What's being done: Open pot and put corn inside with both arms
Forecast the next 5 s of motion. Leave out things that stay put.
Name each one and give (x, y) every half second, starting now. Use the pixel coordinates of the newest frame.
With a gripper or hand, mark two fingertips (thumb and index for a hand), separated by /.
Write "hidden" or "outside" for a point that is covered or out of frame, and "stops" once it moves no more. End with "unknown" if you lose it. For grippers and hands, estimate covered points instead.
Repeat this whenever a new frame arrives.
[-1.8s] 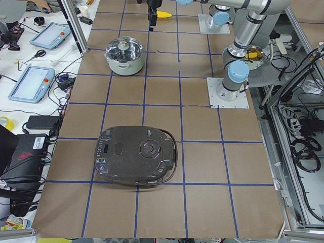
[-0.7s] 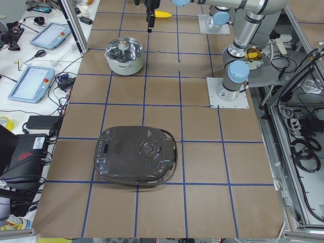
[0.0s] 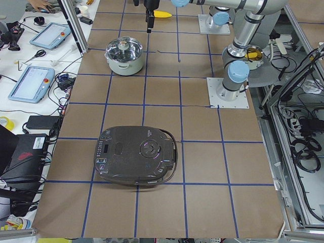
human hand: (52, 6)/(50, 11) (52, 6)/(50, 12) (49, 7)/(47, 13) (38, 8)/(39, 13) (27, 14)/(27, 18) (18, 24)/(15, 28) (17, 23)/(13, 26) stops
robot's left gripper: (149, 34)/(147, 24) (148, 34)/(147, 25) (149, 34)/(147, 24) (148, 34)/(147, 24) (148, 34)/(147, 24) (147, 34)/(146, 24) (132, 37)/(132, 27) (124, 43)/(123, 34) (122, 45)/(122, 37) (121, 47)/(121, 39) (122, 50)/(122, 42)
robot's right gripper: outside outside outside outside outside outside outside outside (148, 2)/outside (153, 12)/(155, 7) (158, 19)/(159, 13)

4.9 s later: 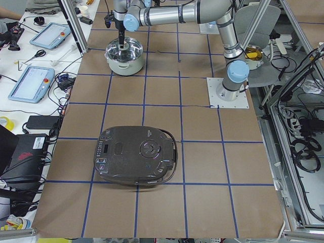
glass pot lid: (124, 49) (124, 49) (124, 47) (123, 49) (121, 55) (122, 71) (128, 96) (132, 106) (133, 104) (135, 104) (136, 106)
yellow corn cob: hidden hidden hidden hidden hidden hidden (130, 10) (126, 15) (119, 23) (116, 28) (115, 32)
robot's left gripper: (122, 49)/(122, 41) (123, 50)/(123, 42) (123, 47)/(123, 43) (123, 39)/(123, 35) (120, 49)/(120, 44) (120, 84)/(121, 78) (128, 107)/(129, 101) (130, 101)/(132, 95) (132, 102)/(132, 96) (134, 104)/(134, 98) (135, 106)/(135, 100)
robot's right gripper: (157, 18)/(158, 12) (159, 20)/(160, 14) (158, 20)/(159, 16) (154, 18)/(155, 15) (144, 14)/(146, 11) (134, 16)/(135, 14) (128, 15)/(129, 13) (123, 21)/(124, 18) (116, 27)/(117, 24) (113, 33)/(114, 30) (112, 37)/(113, 35)

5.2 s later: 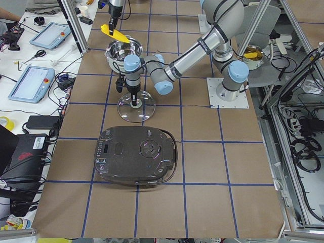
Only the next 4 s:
yellow corn cob: (115, 34) (118, 41) (121, 47) (122, 50) (124, 52) stops
robot's left gripper: (135, 107)/(135, 99) (133, 106)/(133, 95) (130, 97)/(131, 86) (133, 75)/(132, 64) (143, 52)/(141, 41) (146, 44)/(143, 34) (147, 40)/(146, 29) (150, 32)/(149, 22) (155, 27)/(154, 17)
robot's right gripper: (112, 39)/(113, 37) (114, 46)/(115, 44) (119, 50)/(120, 47) (124, 51)/(128, 46) (124, 46)/(128, 40) (127, 35)/(131, 30) (128, 14)/(132, 8) outside outside

